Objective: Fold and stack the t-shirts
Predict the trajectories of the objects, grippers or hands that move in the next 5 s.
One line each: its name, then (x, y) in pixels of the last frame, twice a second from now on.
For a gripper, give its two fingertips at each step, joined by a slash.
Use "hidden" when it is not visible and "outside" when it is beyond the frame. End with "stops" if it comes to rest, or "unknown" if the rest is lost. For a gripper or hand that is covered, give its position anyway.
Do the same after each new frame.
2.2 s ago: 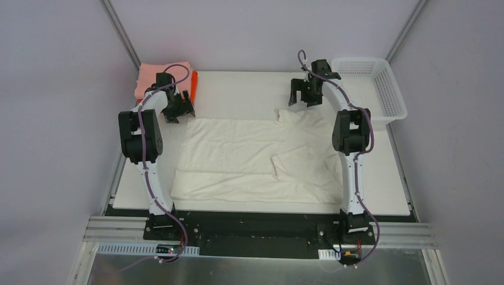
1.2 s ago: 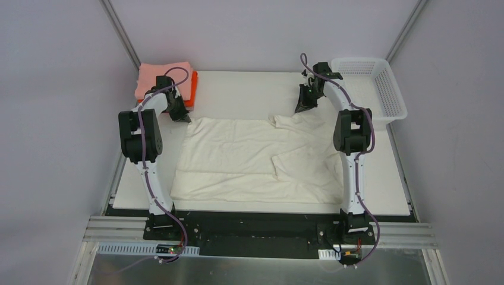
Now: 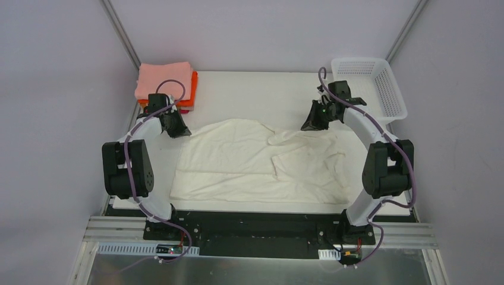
white t-shirt: (260, 164) (260, 166) (260, 170) (260, 171) stops
robot's left gripper: (190, 132)/(191, 132) (181, 132)/(182, 131) (177, 138)/(178, 138) (177, 146)/(178, 146) (176, 153)/(176, 153) (175, 157)/(176, 156) (166, 170)/(177, 158) (177, 153)/(192, 137) (195, 164)/(212, 151) stops
robot's right gripper: (302, 129)/(302, 129) (309, 133)/(309, 133) (315, 137)/(315, 137) (318, 147)/(318, 147) (318, 158)/(318, 158) (320, 159)/(320, 159) (320, 169)/(325, 172) (308, 160)/(326, 172) (285, 155)/(303, 163) (287, 176)/(306, 183) (291, 191)/(311, 198)

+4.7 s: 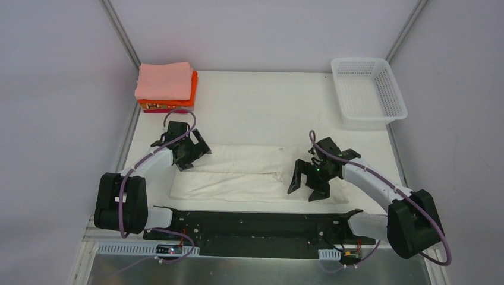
robot's right gripper: (289, 192)/(308, 199) (286, 165)/(306, 171) (296, 162)/(313, 168) (305, 174)/(310, 176) (309, 179)/(309, 179) (310, 198)/(310, 198) (310, 201)/(318, 206) (307, 199)/(319, 207) (280, 167)/(300, 178) (267, 187)/(287, 195) (278, 168)/(299, 176)

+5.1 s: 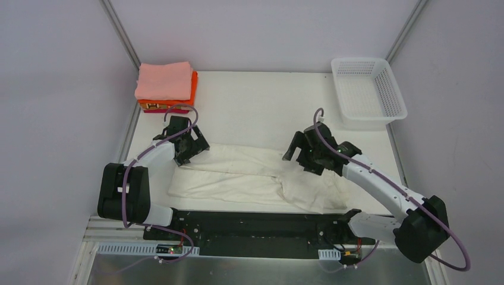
white t-shirt: (259, 176) (259, 176) (259, 176) (259, 176) (259, 172) (256, 159) (253, 145) stops
robot's left gripper: (189, 160)/(207, 148) (186, 160)/(204, 148) (180, 162)/(197, 147) (179, 159)/(196, 144) (199, 172)/(219, 162) (209, 174)/(229, 164) (237, 178)/(257, 172) (264, 182)/(285, 179) (253, 173)/(274, 175) (209, 196)/(232, 195) (221, 207)/(231, 206)
robot's right gripper: (284, 158)/(304, 168) (311, 146)/(327, 161) (323, 142)/(336, 158) (322, 144)/(339, 160) (305, 175)/(322, 191) (291, 132)/(307, 145) (266, 88)/(277, 102) (255, 79)/(265, 92) (265, 56)/(280, 68) (283, 157)/(302, 169) (281, 197)/(298, 206)

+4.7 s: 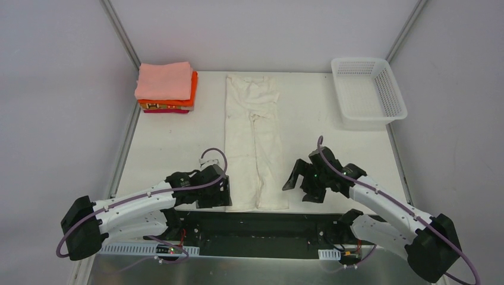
white t-shirt: (254, 144) (254, 144) (254, 147) (253, 136) (253, 126) (253, 121) stops
robot's left gripper: (213, 205)/(231, 203) (227, 207)/(231, 206) (229, 210)/(230, 210) (232, 186)/(233, 186) (228, 144)/(229, 144) (230, 128)/(230, 128) (228, 129)/(233, 127) (217, 126)/(236, 118) (229, 133)/(245, 125) (230, 121)/(247, 113) (210, 139)/(229, 131)
robot's right gripper: (284, 188)/(302, 199) (281, 199)/(294, 207) (286, 208)/(286, 208) (279, 184)/(279, 184) (275, 135)/(275, 135) (275, 121)/(275, 121) (274, 120)/(278, 123) (278, 117)/(292, 130) (266, 139)/(281, 150) (266, 140)/(282, 150) (274, 146)/(291, 157)

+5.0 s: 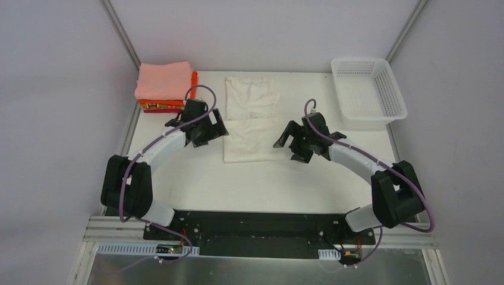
white t-shirt: (253, 120) (253, 120) (253, 120) (252, 124) (252, 146) (255, 149) (255, 147) (257, 146) (257, 143) stops
robot's left gripper: (209, 142)/(229, 133) (221, 166)/(231, 161) (221, 162)/(230, 156) (227, 160)/(228, 159) (220, 173)/(221, 173) (220, 160)/(220, 160) (223, 130)/(224, 130) (228, 120)/(229, 120) (231, 118)/(232, 117) (224, 120)/(232, 114) (231, 110)/(248, 100)
robot's right gripper: (274, 146)/(291, 157) (275, 152)/(286, 161) (275, 152)/(285, 161) (281, 161)/(281, 161) (281, 189)/(281, 189) (285, 169)/(285, 169) (288, 138)/(288, 138) (291, 127)/(291, 127) (288, 123)/(288, 123) (286, 117)/(289, 123) (282, 103)/(293, 118)

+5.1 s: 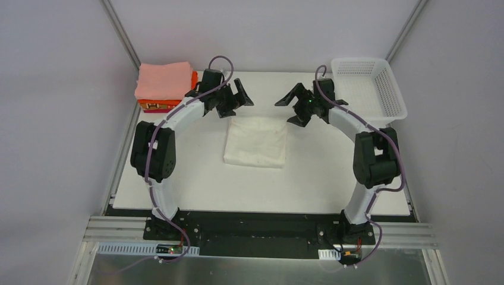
white t-shirt: (256, 142) (255, 141) (255, 141) (255, 141) (255, 141) (258, 141) (246, 135) (222, 114) (195, 95) (188, 85) (186, 71)
robot's left gripper: (236, 113)/(253, 103) (234, 119)/(250, 109) (226, 111)/(243, 101) (217, 139)/(235, 130) (226, 144)/(237, 138) (238, 143)/(240, 142) (228, 132)/(229, 132) (202, 99)/(203, 99) (181, 72)/(182, 72) (178, 64)/(179, 64) (173, 48)/(175, 48)
robot's right gripper: (277, 104)/(288, 119) (271, 107)/(282, 122) (277, 102)/(289, 117) (280, 126)/(294, 140) (284, 135)/(298, 148) (288, 138)/(303, 151) (297, 144)/(314, 154) (303, 146)/(321, 155) stops

